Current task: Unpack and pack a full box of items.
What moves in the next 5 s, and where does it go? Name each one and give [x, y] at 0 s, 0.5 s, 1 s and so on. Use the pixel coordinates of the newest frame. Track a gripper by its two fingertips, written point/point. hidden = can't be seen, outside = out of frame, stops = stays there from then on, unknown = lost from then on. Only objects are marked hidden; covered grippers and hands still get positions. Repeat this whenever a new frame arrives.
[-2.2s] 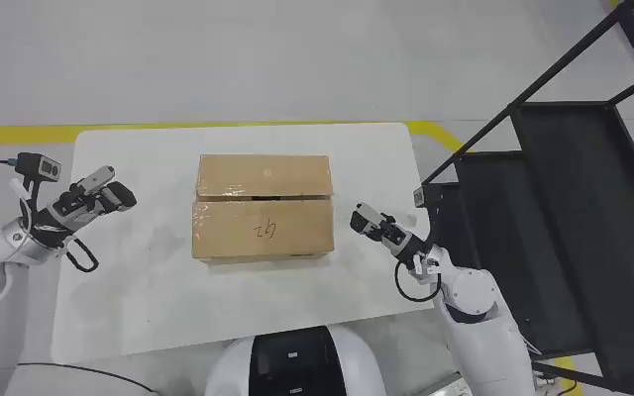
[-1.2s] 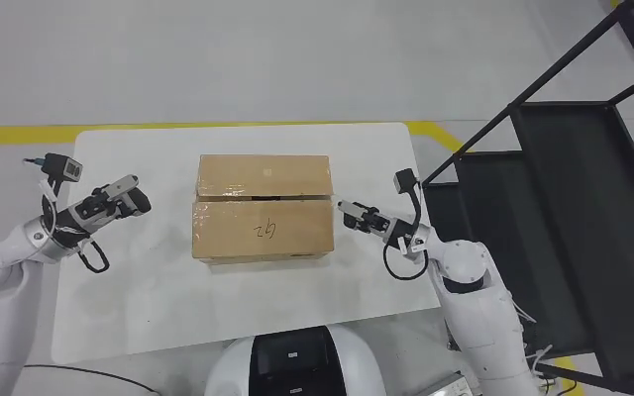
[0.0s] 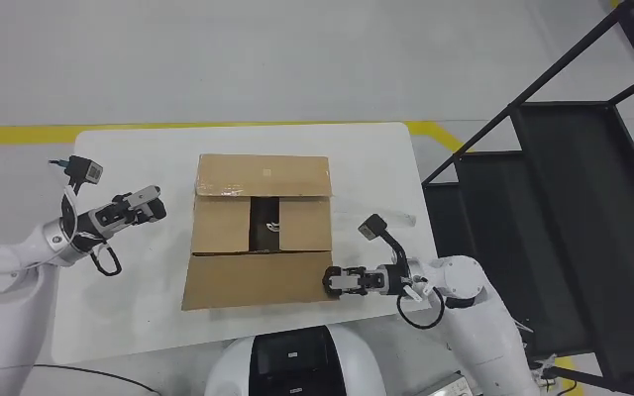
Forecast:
robot's left gripper: [167, 201]/[155, 190] [177, 220]/[143, 213] [195, 233]/[166, 227] [200, 208]/[180, 192] [202, 186]/[173, 164] [210, 153]/[174, 122] [220, 127]/[201, 89] [214, 141]/[219, 107] [194, 119]/[196, 91] [172, 146]/[162, 131] [166, 179]/[152, 179]
robot's right gripper: [333, 283]/[324, 282] [306, 297]/[318, 294] [338, 300]/[329, 297] [406, 278]/[363, 282] [440, 254]/[388, 262] [445, 248]/[392, 258] [450, 251]/[398, 259] [449, 253]/[397, 261] [403, 251]/[367, 266] [289, 245]/[295, 263] [251, 235]/[273, 244]

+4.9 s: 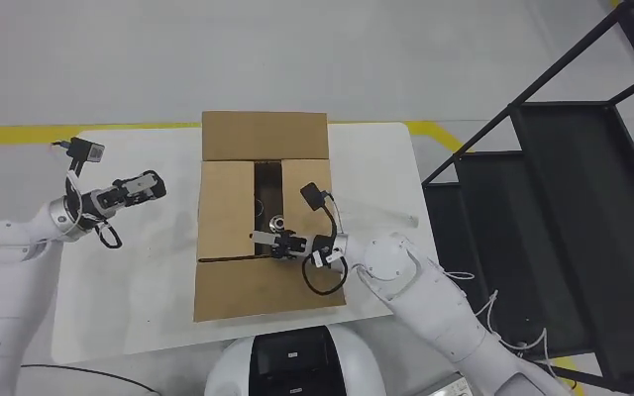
robot's left gripper: [166, 180]/[152, 179] [179, 187]/[168, 189] [182, 217]/[180, 231] [139, 171]/[99, 174] [140, 174]/[107, 169] [174, 205]/[179, 188] [167, 178]/[164, 164] [198, 153]/[200, 157] [269, 178]/[288, 180] [293, 172]/[306, 165] [323, 166]/[324, 155]
robot's right gripper: [251, 235]/[273, 244] [251, 235]/[274, 244] [230, 225]/[264, 231] [183, 240]/[205, 239] [125, 275]/[162, 259] [140, 255]/[173, 234] [202, 270]/[231, 242] [278, 234]/[297, 226] [327, 230]/[334, 227] [314, 246]/[322, 240] [297, 259]/[307, 259]

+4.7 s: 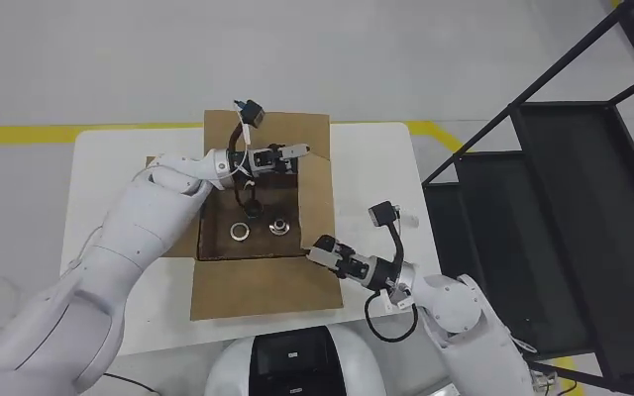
robot's left gripper: [304, 159]/[306, 149] [331, 170]/[332, 160] [322, 160]/[325, 152] [237, 136]/[236, 138] [150, 159]/[133, 157] [136, 174]/[115, 172] stops
robot's right gripper: [310, 254]/[315, 247] [291, 270]/[303, 267] [330, 228]/[340, 231] [341, 214]/[361, 229] [330, 202]/[354, 216] [268, 216]/[310, 210] [249, 220]/[301, 206] [241, 224]/[294, 207] [234, 221]/[286, 196] [224, 222]/[274, 200] [236, 208]/[265, 197]

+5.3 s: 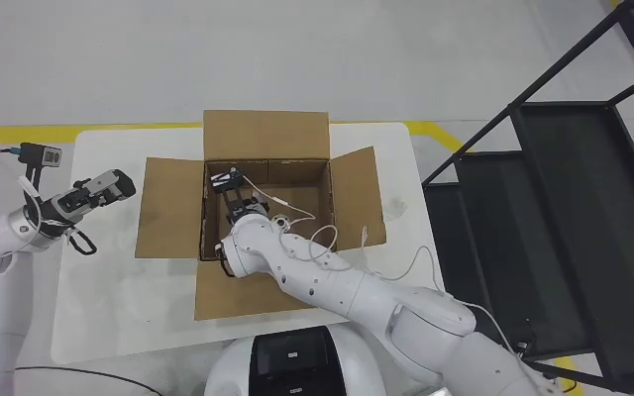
dark metal sleeve: [254, 210] [290, 203] [327, 197] [362, 200] [395, 211] [409, 225] [406, 238] stops
robot's right gripper: [236, 206]/[254, 199] [235, 195]/[256, 188] [292, 173]/[318, 167] [375, 162]/[403, 163] [412, 188]/[436, 193] [411, 209]/[433, 212] [403, 229]/[423, 230] [399, 228]/[417, 229] [389, 228]/[428, 232] [389, 204]/[453, 210] [270, 221]/[328, 183]

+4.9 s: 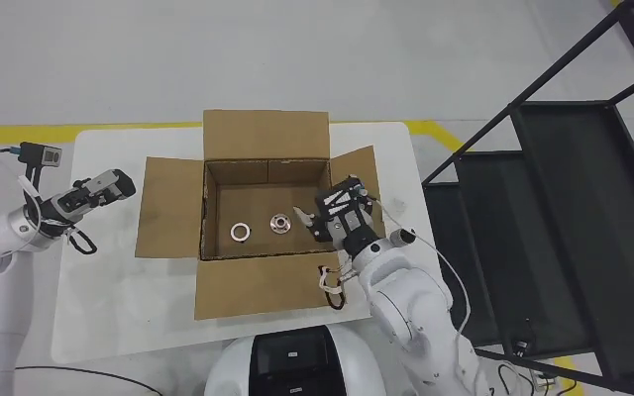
robot's right gripper: [290, 213]/[353, 180] [252, 229]/[305, 197] [252, 228]/[305, 197] [252, 228]/[305, 197] [252, 228]/[305, 197] [251, 232]/[303, 203] [254, 234]/[298, 214] [258, 226]/[299, 214] [267, 224]/[290, 217] [271, 223]/[289, 218] [273, 216]/[282, 213]

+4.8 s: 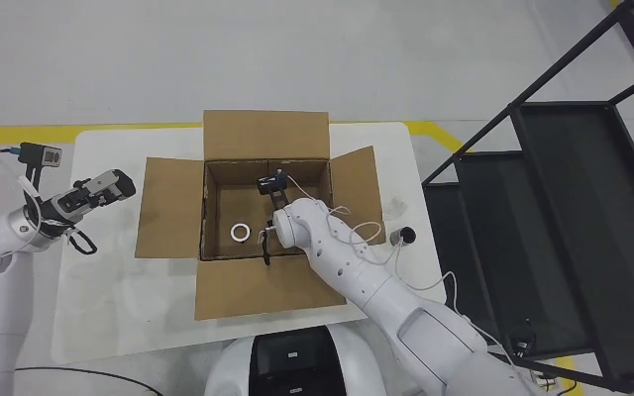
silver metal flange: hidden [277, 213] [306, 209] [335, 206] [363, 205] [393, 219] [433, 243] [423, 261] [417, 261] stops
robot's right gripper: [276, 221]/[285, 218] [266, 213]/[276, 210] [305, 200]/[316, 197] [354, 201]/[365, 200] [353, 200]/[364, 199] [393, 217]/[402, 214] [430, 240]/[439, 239] [423, 258]/[432, 259] [415, 254]/[423, 255] [408, 245]/[447, 259] [396, 210]/[435, 220]

